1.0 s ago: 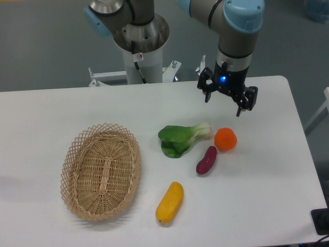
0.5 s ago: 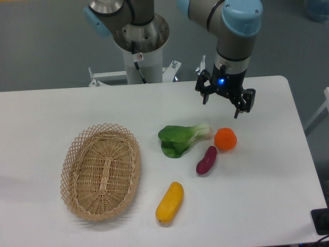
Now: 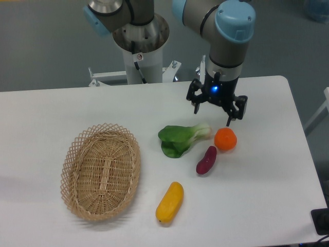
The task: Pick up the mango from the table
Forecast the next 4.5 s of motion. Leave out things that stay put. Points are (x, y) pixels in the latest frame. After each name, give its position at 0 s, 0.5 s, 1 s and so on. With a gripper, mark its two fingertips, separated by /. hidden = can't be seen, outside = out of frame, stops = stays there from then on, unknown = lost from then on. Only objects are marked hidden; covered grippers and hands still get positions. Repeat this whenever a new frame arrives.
yellow mango: (170, 202) (170, 202) (170, 202) (170, 202) (170, 202) (170, 202) (168, 203) (178, 185) (193, 162) (203, 145)
gripper: (228, 124)/(198, 112) (206, 152)/(175, 144) (187, 184)/(158, 174) (184, 196)/(156, 186) (181, 202)/(154, 192) (182, 208)/(155, 198) (175, 206)/(162, 202) (182, 201)/(171, 198) (202, 172)/(190, 168) (213, 140)/(201, 133)

